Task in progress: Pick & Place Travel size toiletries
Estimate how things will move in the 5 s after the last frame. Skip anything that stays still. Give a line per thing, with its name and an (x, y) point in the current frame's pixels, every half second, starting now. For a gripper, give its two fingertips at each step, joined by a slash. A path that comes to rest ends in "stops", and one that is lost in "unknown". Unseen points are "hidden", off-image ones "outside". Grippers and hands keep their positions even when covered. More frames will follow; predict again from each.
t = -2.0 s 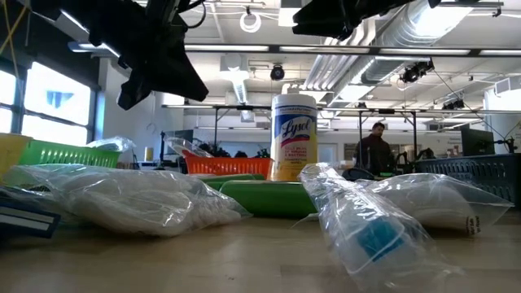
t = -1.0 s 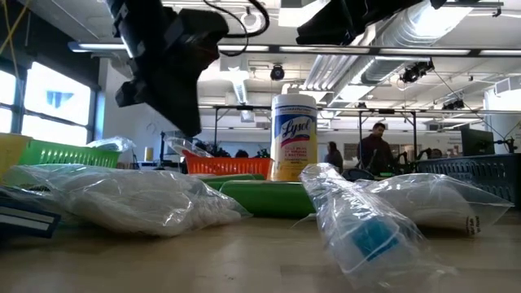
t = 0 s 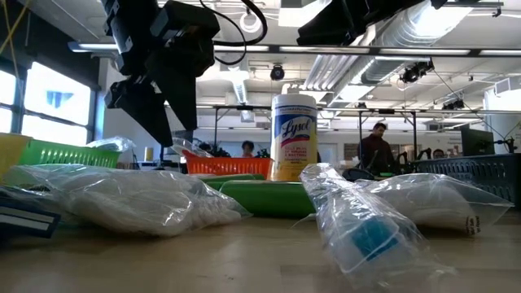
green plastic travel case: hidden hidden hidden hidden hidden hidden hidden hidden (164, 162) (189, 105) (204, 71)
robot's left gripper: (169, 145)/(191, 130) (175, 149)/(201, 135) (163, 180)/(191, 172) (159, 198)/(188, 192) (157, 198)/(187, 192) (156, 205)/(185, 201) (158, 206)/(177, 204) (158, 206)/(176, 204) (173, 171)/(186, 166) (196, 109)/(205, 101) (211, 74)/(221, 69)
robot's right gripper: (300, 34)/(299, 43) (300, 35)/(299, 43) (302, 38)/(300, 46) (302, 37)/(300, 45) (302, 37)/(300, 45) (302, 37)/(300, 45) (302, 37)/(300, 45) (302, 37)/(300, 45) (302, 38)/(300, 45) (310, 17)/(307, 26) (315, 10)/(310, 22)

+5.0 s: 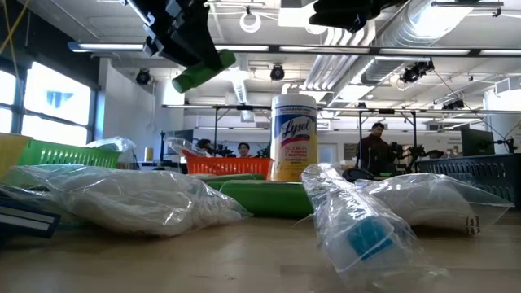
green plastic travel case: (204, 71) (214, 66) (216, 61) (216, 66) (206, 110) (195, 155) (193, 180) (194, 188) stops
robot's left gripper: (211, 74)/(221, 69) (223, 68)/(233, 60) (226, 61)/(235, 51) (226, 64)/(236, 55) (221, 113)/(231, 107) (196, 188)/(208, 182) (185, 197)/(196, 190) (173, 192)/(189, 179) (158, 129)/(170, 104) (105, 113)/(117, 104) (76, 116)/(84, 113)
robot's right gripper: (315, 10)/(310, 22) (322, 30)/(318, 42) (327, 31)/(322, 45) (330, 45)/(326, 54) (325, 48)/(324, 55) (324, 46)/(323, 54) (325, 49)/(324, 56) stops

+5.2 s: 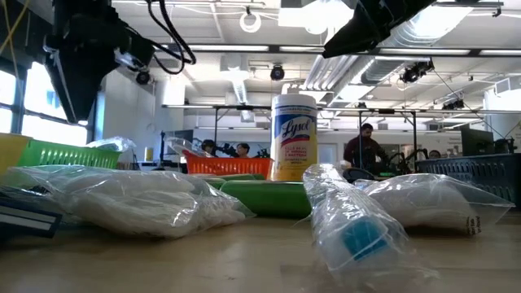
toothbrush in clear wrapper: (80, 157) (80, 157) (82, 153) (92, 117) (129, 65) (186, 52) (219, 89) (242, 124) (244, 138) (248, 153) (251, 162)
robot's left gripper: (75, 122)/(82, 121) (56, 160)/(63, 162) (62, 168)/(64, 168) (83, 134)/(84, 134) (154, 49)/(155, 48) (197, 40)/(197, 40) (228, 96)/(229, 96) (245, 127)/(245, 128) (244, 147)/(245, 148) (242, 146)/(247, 149) (245, 124)/(251, 125)
robot's right gripper: (326, 50)/(324, 56) (326, 50)/(324, 57) (326, 49)/(324, 57) (326, 50)/(324, 57) (325, 49)/(324, 56) (322, 45)/(321, 51) (328, 46)/(327, 52) (343, 39)/(342, 45) (344, 41)/(342, 47) (344, 40)/(342, 46) (338, 29)/(337, 37)

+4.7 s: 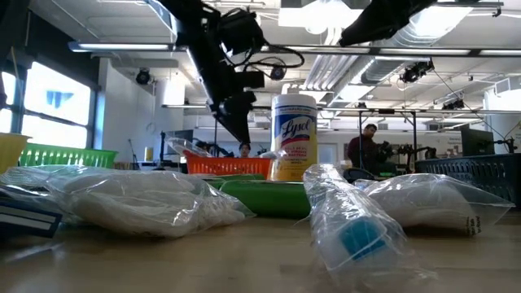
robot's left gripper: (241, 140)/(247, 143) (254, 119)/(258, 119) (279, 110)/(280, 110) (287, 106)/(288, 106) (290, 106)/(290, 106) (249, 90)/(249, 89) (188, 54)/(187, 54) (152, 21)/(150, 20) (148, 28)/(145, 27) (130, 45)/(128, 43) (126, 32)/(124, 30)
robot's right gripper: (343, 38)/(341, 44) (337, 28)/(336, 36) (337, 28)/(336, 36) (334, 23)/(334, 32) (331, 17)/(332, 27) (331, 15)/(332, 26) (329, 11)/(330, 22) outside (302, 3)/(305, 16) (278, 5)/(281, 17) outside/(276, 2)

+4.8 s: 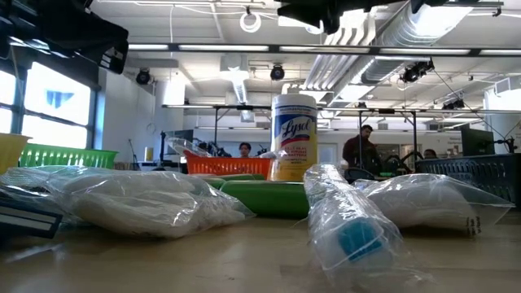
robot's left gripper: (126, 31)/(124, 30) (126, 32)/(124, 30) (126, 32)/(124, 30) (126, 32)/(124, 31) (127, 32)/(124, 30) (126, 32)/(124, 30) (127, 31)/(124, 30) (133, 30)/(131, 29) (134, 40)/(132, 38) (133, 44)/(131, 43) (133, 45)/(131, 43)
robot's right gripper: outside/(279, 12) outside outside/(280, 7) (264, 3)/(267, 23) (270, 15)/(271, 35) (272, 12)/(272, 34) (282, 28)/(282, 49) (283, 25)/(283, 48) (283, 80)/(286, 96) (297, 96)/(300, 109) (331, 100)/(330, 116)

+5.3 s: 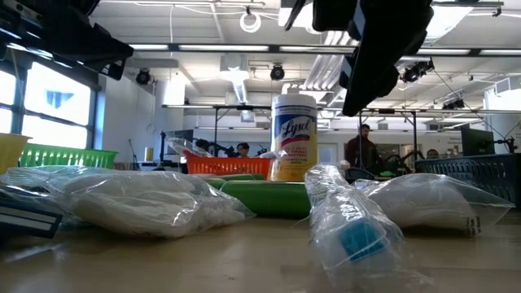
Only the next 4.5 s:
white vanity pack in clear bag: (431, 203) (431, 203) (430, 212) (420, 203) (414, 144) (407, 72) (404, 29) hidden hidden hidden
blue-capped toiletry in clear bag: (352, 223) (352, 223) (339, 219) (322, 219) (322, 224) (327, 230) (331, 234) stops
robot's right gripper: (356, 97)/(350, 115) (386, 92)/(368, 117) (419, 204)/(392, 202) (414, 202)/(399, 201) (414, 187)/(413, 187) (397, 79)/(397, 79) (439, 31)/(439, 32) outside outside outside

